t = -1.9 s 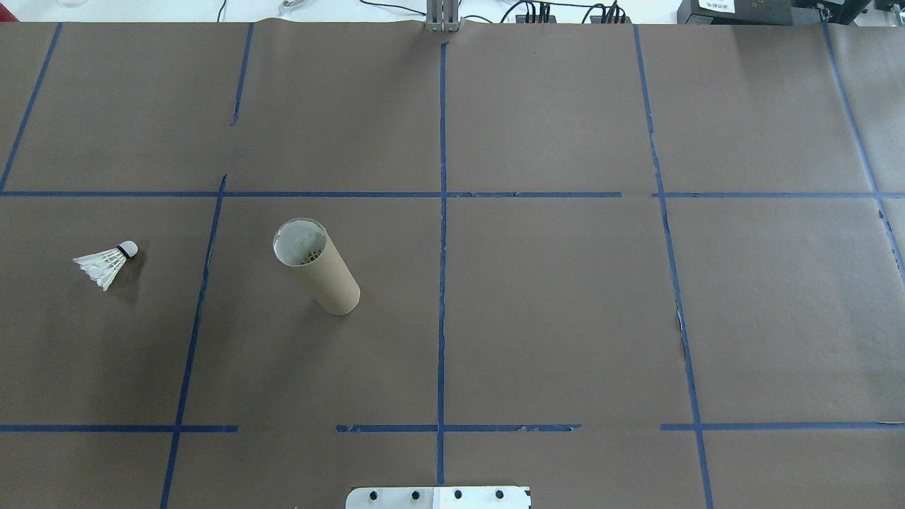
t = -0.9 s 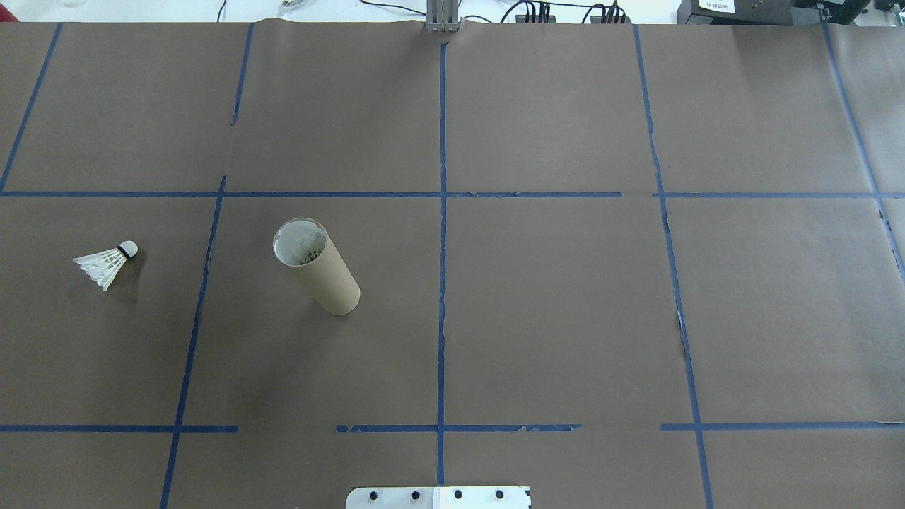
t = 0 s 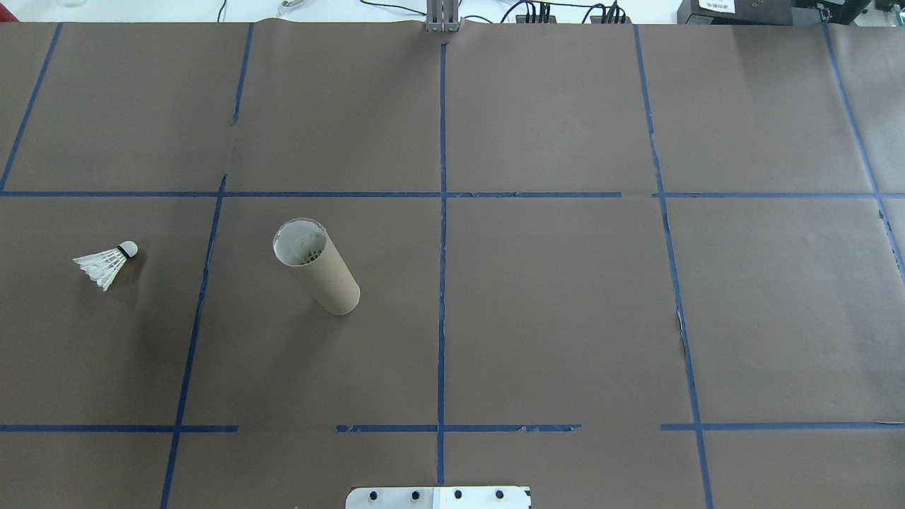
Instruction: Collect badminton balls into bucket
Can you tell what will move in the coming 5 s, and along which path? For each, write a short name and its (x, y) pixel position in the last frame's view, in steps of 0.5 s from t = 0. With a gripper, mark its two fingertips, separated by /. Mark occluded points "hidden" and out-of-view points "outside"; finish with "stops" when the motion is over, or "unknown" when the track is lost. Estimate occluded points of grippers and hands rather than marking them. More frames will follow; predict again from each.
white feather shuttlecock: (107, 263) (107, 263) (107, 263) (107, 263) (107, 263) (107, 263) (107, 263) (107, 263) (107, 263) (109, 263) (74, 252)
black two-finger gripper: outside (41, 157)/(0, 188) (75, 205)/(45, 238) (102, 241)/(77, 275) (103, 263)/(85, 290) (96, 270)/(85, 290) (100, 268)/(89, 287) (99, 265)/(89, 281) (95, 262)/(86, 276) (94, 263)/(90, 270) (58, 245)/(57, 251)

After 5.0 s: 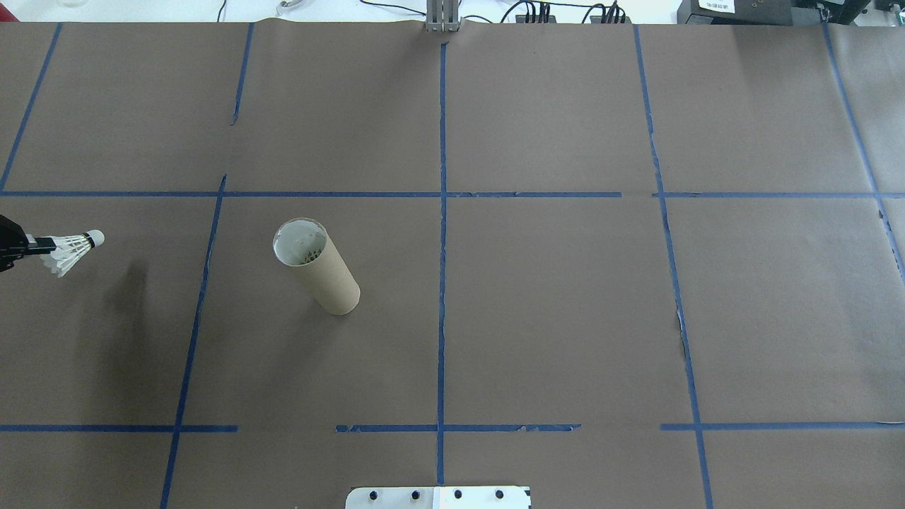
white feather shuttlecock: (69, 250) (74, 216) (88, 195) (131, 175) (174, 188) (221, 212) (252, 232) (260, 231) (272, 234) (292, 238) (298, 240)
black two-finger gripper: (54, 243)/(52, 249) (62, 206)/(60, 212) (79, 183)/(78, 189) (131, 159)/(129, 165) (187, 172)/(182, 177) (247, 199)/(239, 202) (279, 222)/(270, 224) (285, 223)/(276, 225) (293, 227)/(285, 227) (304, 225)/(288, 229) (329, 212)/(262, 227)

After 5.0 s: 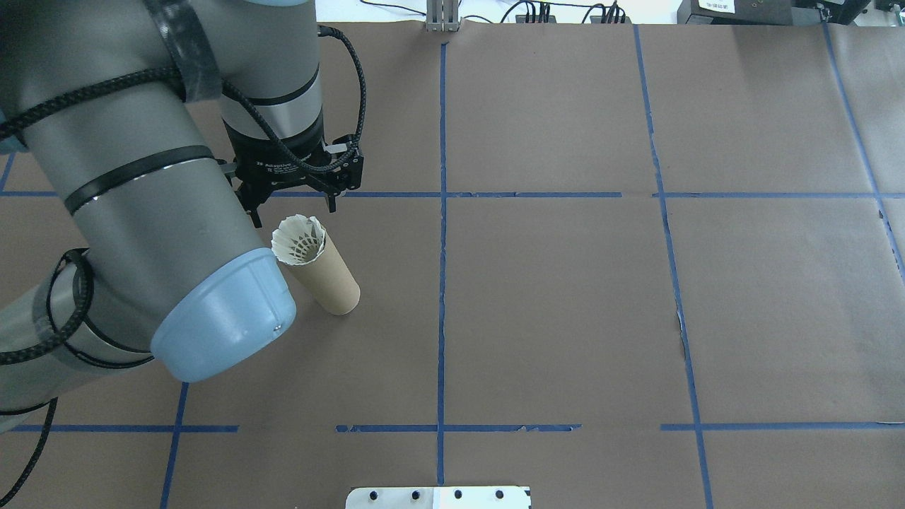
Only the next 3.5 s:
black two-finger gripper: (332, 211)/(259, 226) (242, 137)/(155, 142) (59, 90)/(3, 89) outside outside outside outside outside

